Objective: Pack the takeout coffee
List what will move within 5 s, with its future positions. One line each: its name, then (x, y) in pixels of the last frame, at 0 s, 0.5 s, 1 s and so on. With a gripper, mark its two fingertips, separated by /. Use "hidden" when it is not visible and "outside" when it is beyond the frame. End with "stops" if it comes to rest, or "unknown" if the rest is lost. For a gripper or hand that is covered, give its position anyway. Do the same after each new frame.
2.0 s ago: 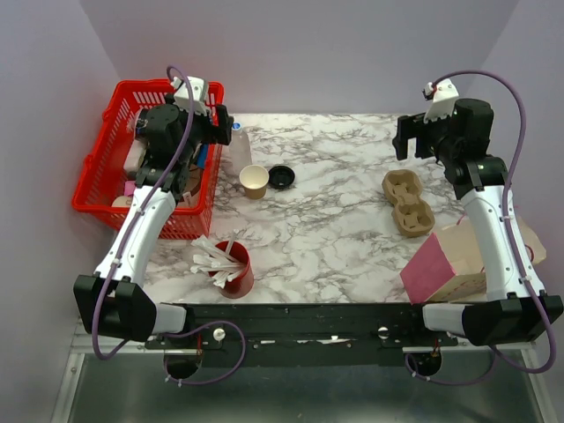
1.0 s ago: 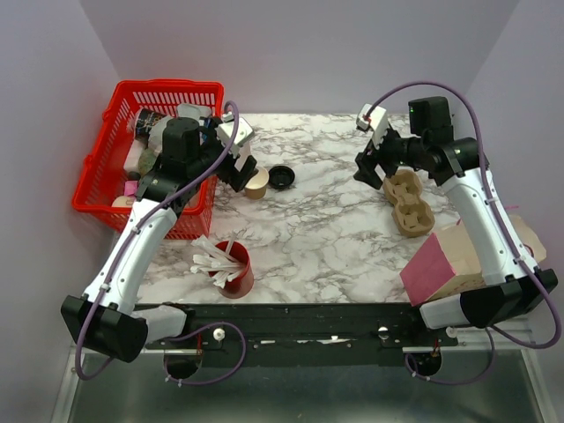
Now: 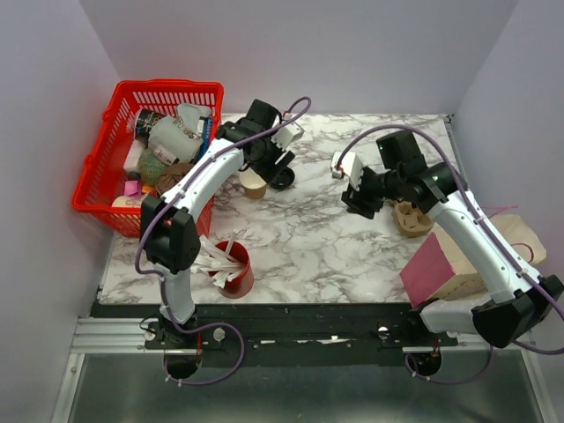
brown paper coffee cup: (254, 182) (254, 182) (254, 182) (269, 190) (290, 203) (306, 219) (306, 220) (306, 220) hidden (306, 220) (306, 220)
red cup with white wrapped straws: (232, 269) (232, 269) (232, 269) (232, 269) (232, 269) (232, 269) (232, 269) (232, 269) (232, 269) (232, 269) (217, 271)
robot's left gripper: (259, 164)/(274, 180) (257, 172)/(271, 184) (263, 185)/(265, 187) (271, 185)/(271, 185) (301, 203)/(301, 203) (310, 227)/(310, 227) (309, 230)/(310, 237) (307, 215)/(309, 234) (282, 243)/(280, 257) (268, 261)/(268, 273) (245, 267)/(246, 278)
robot's right gripper: (348, 210)/(353, 192) (380, 255)/(380, 243) (395, 260)/(396, 249) (393, 251)/(395, 240) (393, 189)/(401, 179) (408, 157)/(421, 151) (404, 158)/(417, 152) (401, 158)/(414, 152) (391, 154)/(404, 148) (381, 143)/(392, 136) (376, 141)/(387, 135)

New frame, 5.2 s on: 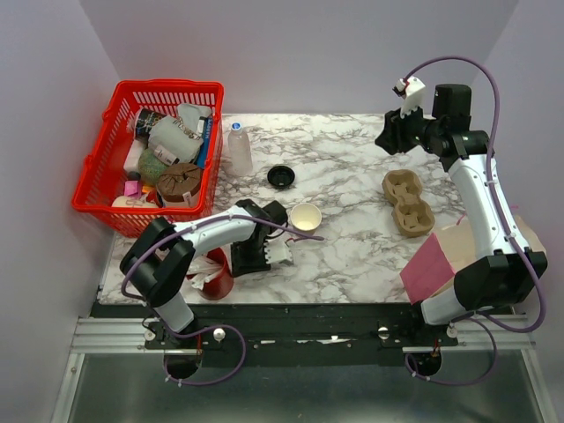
black plastic lid: (281, 177) (281, 177) (281, 177) (281, 177) (281, 177) (281, 177) (281, 177) (294, 171) (313, 181) (317, 209) (315, 210)
red cup with white wrapped straws: (211, 271) (198, 272) stops
robot's left gripper: (234, 267)/(234, 278) (223, 255)/(225, 268) (278, 180)/(287, 196) (286, 178)/(294, 188) (287, 178)/(294, 186) (285, 182)/(291, 189) (285, 185)/(287, 186) (299, 176)/(300, 177) (324, 197)/(324, 198) (325, 212)/(326, 212) (322, 207)/(322, 207)
robot's right gripper: (376, 141)/(387, 134) (376, 139)/(387, 133) (374, 139)/(392, 127) (375, 151)/(393, 140) (376, 156)/(393, 145) (375, 158)/(392, 148) (375, 160)/(392, 150) (375, 160)/(391, 150) (359, 177)/(371, 166) (347, 191)/(356, 184) (338, 200)/(346, 188)

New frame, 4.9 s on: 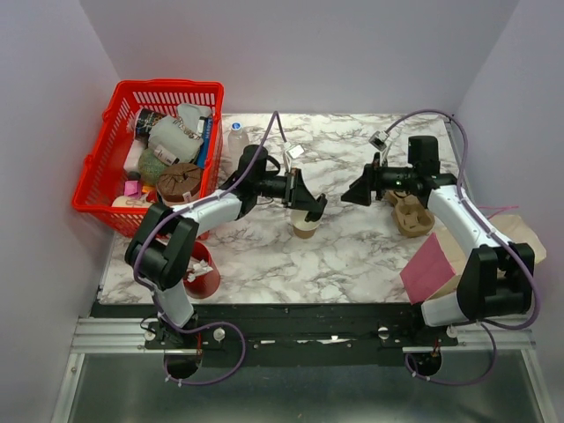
brown paper coffee cup: (306, 220) (305, 221) (305, 222) (307, 223) (306, 223) (303, 222) (300, 222) (297, 221) stops
black plastic lid: (316, 208) (314, 214) (313, 217) (312, 214) (310, 217) (305, 216) (300, 214) (297, 214) stops
robot's left gripper: (323, 208)/(323, 208) (321, 213)/(321, 213) (319, 216)/(319, 216) (315, 211)/(316, 211) (313, 213)/(314, 213) (311, 212)/(312, 212) (307, 207)/(309, 207) (299, 195)/(303, 198) (283, 195)/(289, 202) (266, 184)/(277, 193) (263, 185)/(274, 193)
robot's right gripper: (342, 197)/(350, 187) (329, 205)/(335, 189) (322, 214)/(321, 189) (321, 219)/(317, 195) (316, 218)/(312, 195) (314, 219)/(311, 204) (313, 211)/(312, 206) (309, 212)/(309, 208) (312, 221)/(310, 208) (301, 229)/(296, 214) (299, 237)/(295, 223)

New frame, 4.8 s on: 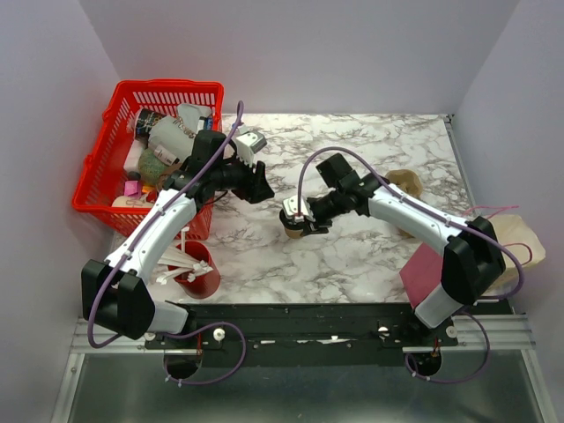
black plastic lid: (293, 217) (293, 215) (290, 205) (289, 199) (292, 203) (294, 208) (295, 211) stops
robot's left gripper: (263, 185)/(274, 193) (263, 184)/(274, 192) (262, 185)/(274, 192) (257, 189)/(268, 198) (261, 192)/(270, 204) (275, 199)/(283, 211) (283, 198)/(291, 210) (288, 198)/(296, 210) stops
robot's right gripper: (300, 235)/(295, 221) (298, 231)/(295, 221) (296, 222)/(296, 219) (295, 198)/(295, 197) (296, 201)/(296, 201) (296, 203)/(296, 203) (297, 206)/(297, 207) (299, 206)/(300, 206) stops

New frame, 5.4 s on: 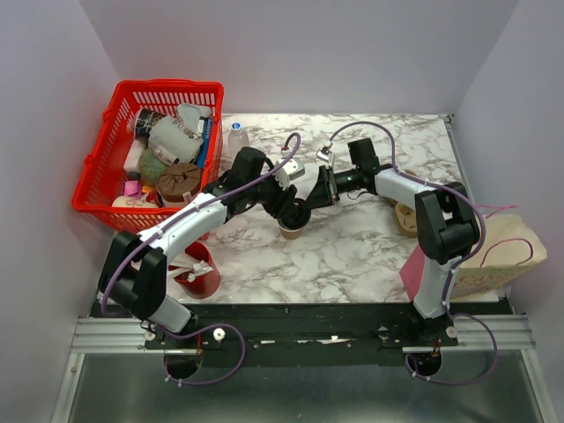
robot's left gripper: (289, 198)/(297, 210) (289, 198)/(297, 209) (281, 200)/(289, 211) (273, 196)/(282, 206) (271, 199)/(280, 210) (270, 203)/(279, 213) (269, 204)/(278, 215) stops
robot's right gripper: (303, 206)/(305, 208) (304, 206)/(306, 207) (304, 206)/(307, 207) (302, 206)/(305, 207) (301, 208)/(304, 209) (298, 209)/(302, 210) (296, 209)/(301, 210) (294, 210)/(300, 210) (291, 211)/(298, 210) stops

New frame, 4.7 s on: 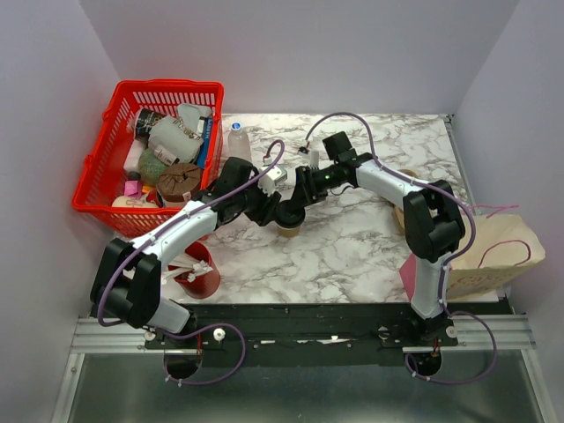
robot's left gripper: (267, 206)/(277, 217) (267, 206)/(278, 217) (265, 206)/(276, 217) (265, 207)/(276, 216) (265, 208)/(277, 216) (275, 206)/(286, 217) (286, 205)/(298, 225) (288, 207)/(299, 229) (291, 207)/(302, 231) (291, 207)/(303, 232) (282, 192)/(298, 213)

